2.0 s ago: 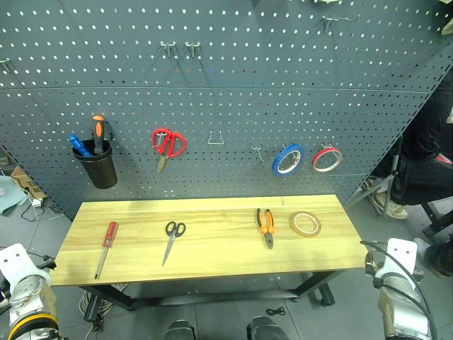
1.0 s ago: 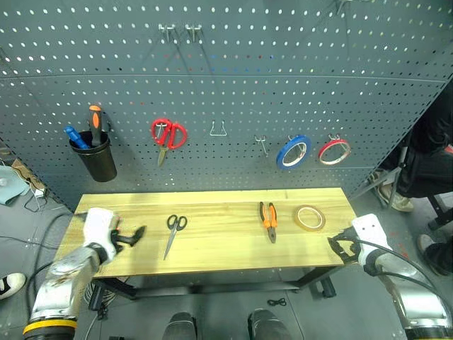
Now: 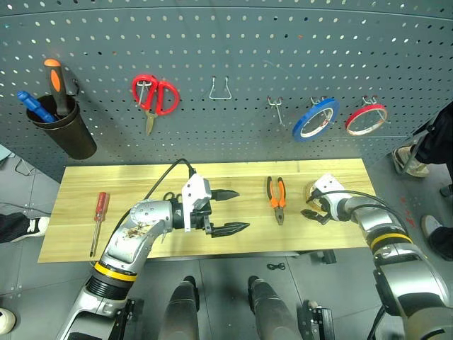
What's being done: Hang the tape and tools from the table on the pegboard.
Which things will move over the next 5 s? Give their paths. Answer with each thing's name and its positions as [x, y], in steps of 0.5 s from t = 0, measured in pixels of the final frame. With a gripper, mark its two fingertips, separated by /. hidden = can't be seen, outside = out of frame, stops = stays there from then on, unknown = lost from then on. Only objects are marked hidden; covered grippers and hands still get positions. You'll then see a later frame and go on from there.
yellow tape roll: [321, 195] [321, 197] [318, 174] [295, 120] [287, 129] [285, 124] [288, 122] [287, 121] [289, 122] [291, 123] [298, 124]
orange and black pliers: [277, 200] [279, 200] [280, 200] [282, 200] [284, 201] [284, 201] [286, 201] [286, 200] [264, 147] [227, 60] [242, 37]
black-handled scissors: [169, 212] [171, 211] [173, 210] [177, 209] [178, 208] [179, 208] [180, 206] [179, 206] [180, 205] [182, 203] [185, 202]
red-handled screwdriver: [99, 222] [101, 220] [103, 218] [106, 216] [108, 214] [109, 212] [110, 209] [109, 209] [110, 208] [111, 207] [115, 203]
left gripper: [240, 194]/[250, 225] [239, 198]/[251, 229] [231, 176]/[246, 200] [213, 143]/[226, 153] [209, 148]/[222, 160] [206, 183]/[221, 207] [195, 196]/[207, 224] [194, 202]/[207, 230] [182, 171]/[196, 191] [162, 117]/[176, 123] [153, 91]/[167, 90]
right gripper: [301, 212]/[314, 193] [309, 208]/[314, 202] [311, 191]/[316, 188] [282, 149]/[287, 140] [275, 167]/[285, 151] [280, 212]/[298, 189] [277, 200]/[296, 187] [278, 199]/[293, 192] [253, 152]/[272, 139] [212, 74]/[239, 49] [224, 35]/[258, 17]

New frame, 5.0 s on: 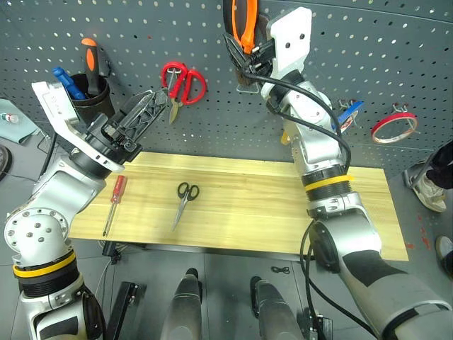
yellow tape roll: [298, 124] [301, 122] [301, 123] [298, 123] [289, 120] [283, 118] stops
orange and black pliers: [242, 37] [247, 47] [256, 69] [253, 69] [242, 68] [234, 68] stops
black-handled scissors: [185, 202] [186, 200] [186, 200] [185, 201] [180, 203] [177, 204] [178, 194] [175, 160] [158, 115] [156, 107] [158, 111]
red-handled screwdriver: [115, 203] [118, 202] [118, 202] [116, 203] [110, 206] [105, 208] stops
left gripper: [153, 91]/[167, 90] [156, 90]/[171, 90] [163, 94]/[178, 98] [166, 161]/[190, 171] [170, 195]/[193, 202] [168, 208]/[183, 213] [171, 200]/[176, 202] [169, 169]/[174, 171] [154, 131]/[161, 134] [147, 127]/[165, 128] [141, 135]/[177, 135]
right gripper: [224, 35]/[258, 17] [233, 57]/[265, 38] [234, 66]/[273, 40] [253, 135]/[275, 103] [235, 205]/[245, 172] [230, 209]/[240, 177] [235, 201]/[246, 169] [238, 177]/[254, 142] [230, 140]/[250, 102] [228, 135]/[248, 97] [227, 139]/[246, 101]

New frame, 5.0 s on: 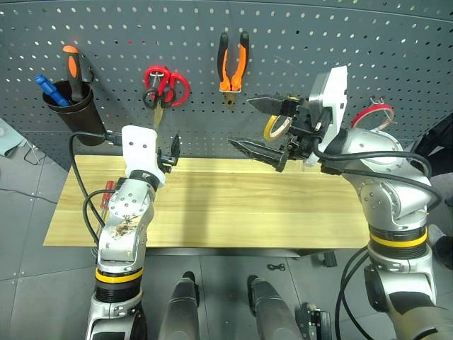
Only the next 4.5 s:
yellow tape roll: [281, 118] [281, 118] [290, 115] [290, 104] [295, 108] [303, 114] [309, 120] [313, 121] [312, 121] [309, 119]
orange and black pliers: [232, 69] [231, 69] [239, 62] [236, 47] [245, 49] [259, 52] [271, 57] [274, 60] [273, 60] [268, 61]
black-handled scissors: [158, 111] [162, 103] [168, 96] [159, 84] [168, 85] [178, 86] [187, 88] [193, 89] stops
red-handled screwdriver: [104, 210] [103, 210] [105, 204] [105, 200] [92, 153] [74, 94] [60, 35] [91, 34] [113, 71] [110, 74]
left gripper: [141, 135]/[177, 135] [110, 170]/[147, 170] [88, 184]/[118, 184] [95, 186]/[118, 186] [87, 132]/[95, 132] [64, 64]/[73, 65] [45, 0]/[54, 0] [70, 0]/[86, 0] [89, 23]/[125, 28] [175, 115]/[197, 140]
right gripper: [227, 139]/[246, 101] [217, 180]/[231, 144] [181, 190]/[193, 154] [190, 188]/[205, 154] [189, 146]/[210, 115] [187, 95]/[216, 65] [188, 51]/[220, 21] [200, 50]/[229, 20] [213, 82]/[239, 51] [238, 174]/[254, 143]

